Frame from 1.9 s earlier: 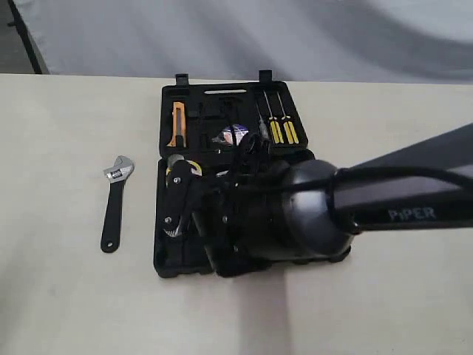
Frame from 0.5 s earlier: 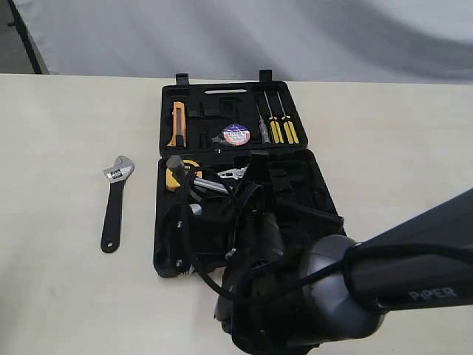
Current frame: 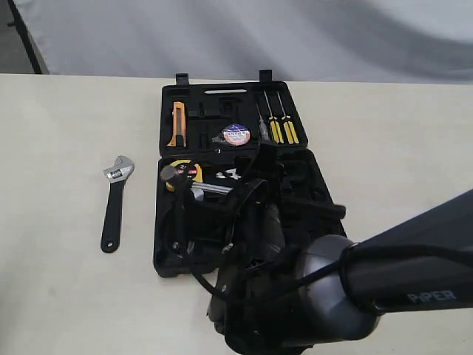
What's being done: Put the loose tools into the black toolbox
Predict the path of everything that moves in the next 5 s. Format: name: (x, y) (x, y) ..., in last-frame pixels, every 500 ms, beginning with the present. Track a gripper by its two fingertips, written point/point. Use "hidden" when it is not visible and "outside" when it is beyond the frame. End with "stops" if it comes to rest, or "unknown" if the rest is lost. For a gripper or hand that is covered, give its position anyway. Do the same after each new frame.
claw hammer: (250, 197) (246, 202) (244, 203) (244, 203) (244, 203) (243, 205) (241, 215) (238, 226) stops
robot's right gripper: (246, 183)/(256, 140) (197, 173)/(227, 125) (214, 127)/(218, 124) (261, 130)/(261, 130) (195, 152)/(195, 152) (194, 201)/(211, 172) (191, 194)/(192, 183) (185, 215)/(185, 204) (189, 213)/(188, 202) (175, 179)/(178, 158) (206, 193)/(206, 193)

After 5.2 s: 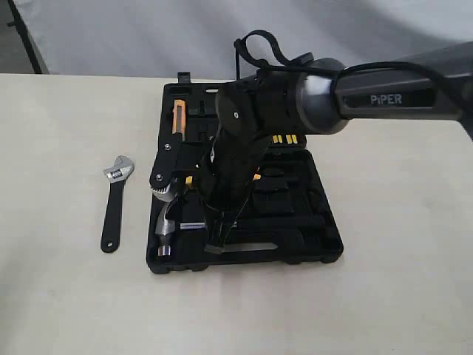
adjustable wrench: (115, 203) (115, 203) (115, 203) (115, 203) (115, 203) (113, 206) (103, 231) (108, 278) (102, 293) (98, 300) (98, 300)
robot's right gripper: (212, 204)/(212, 203) (212, 206)/(212, 205) (155, 166)/(155, 165) (88, 197)/(119, 177) (93, 185)/(124, 168) (100, 186)/(123, 172) (92, 213)/(106, 206) (97, 261)/(97, 261) (81, 277)/(101, 260) (36, 268)/(77, 238) (28, 275)/(66, 244)

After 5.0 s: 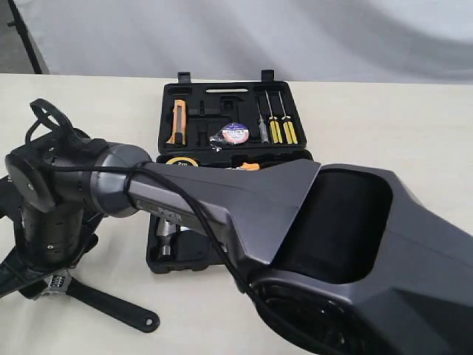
adjustable wrench: (98, 300) (103, 300) (112, 291) (114, 285) (111, 281) (102, 287) (89, 315) (89, 310) (101, 308) (121, 272) (163, 186)
robot's right gripper: (28, 275)/(66, 244) (39, 277)/(72, 249) (71, 243)/(71, 243) (40, 267)/(80, 232) (53, 272)/(80, 249) (53, 222)/(55, 221) (40, 289)/(94, 246) (57, 305)/(80, 276) (72, 293)/(87, 272) (99, 256)/(114, 237) (124, 161)/(140, 145)

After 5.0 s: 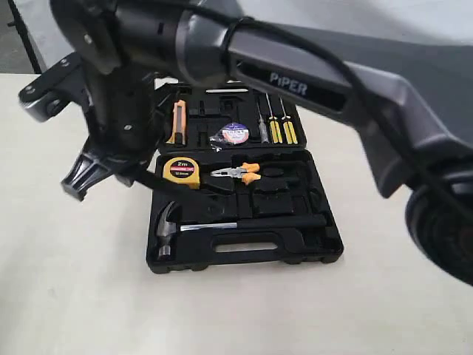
adjustable wrench: (163, 186) (235, 194) (262, 197) (256, 195) (251, 194) (244, 196) (239, 196) (238, 196) (238, 196) (238, 196) (240, 187)
robot's right gripper: (124, 161)/(140, 145) (242, 176)/(249, 160) (234, 176)/(238, 160) (238, 184)/(239, 168) (233, 188)/(233, 172) (220, 179)/(220, 179) (244, 174)/(244, 174) (237, 176)/(242, 156) (229, 196)/(237, 155) (238, 196)/(242, 155) (238, 183)/(240, 169)

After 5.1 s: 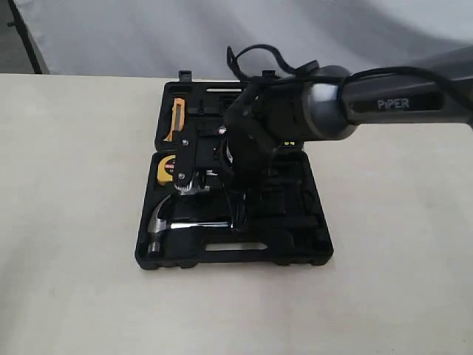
adjustable wrench: (240, 185) (244, 202) (250, 206) (250, 206) (249, 206) (248, 206) (247, 193) (244, 178) (241, 186) (242, 190) (243, 192)
robot's right gripper: (237, 171)/(238, 163) (246, 186)/(247, 182) (244, 194)/(246, 191) (225, 202)/(242, 170) (225, 193)/(240, 158) (232, 202)/(248, 166) (239, 188)/(243, 175) (245, 168)/(246, 154) (238, 181)/(237, 167) (239, 182)/(239, 168) (230, 193)/(233, 160)

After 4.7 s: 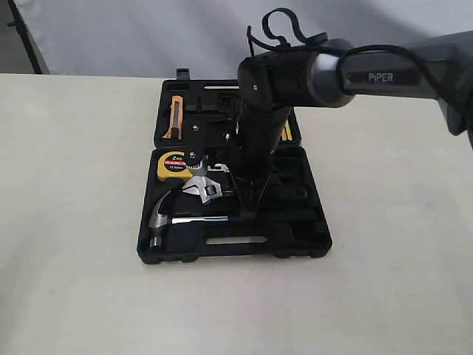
claw hammer: (228, 218) (228, 218) (228, 218) (228, 215) (228, 206) (228, 201) (228, 199) stops
adjustable wrench: (243, 191) (243, 192) (243, 192) (243, 189) (242, 181) (241, 177) (241, 175) stops
black toolbox: (232, 172) (232, 172) (232, 172) (232, 170) (231, 163) (231, 159) (231, 157) stops
robot's right gripper: (240, 183)/(241, 169) (208, 163)/(212, 139) (234, 160)/(234, 160) (240, 179)/(240, 179) (240, 163)/(240, 163) (241, 157)/(241, 157) (243, 154)/(243, 154) (244, 145)/(244, 145) (247, 161)/(247, 161) (248, 167)/(248, 167) (246, 157)/(246, 157)

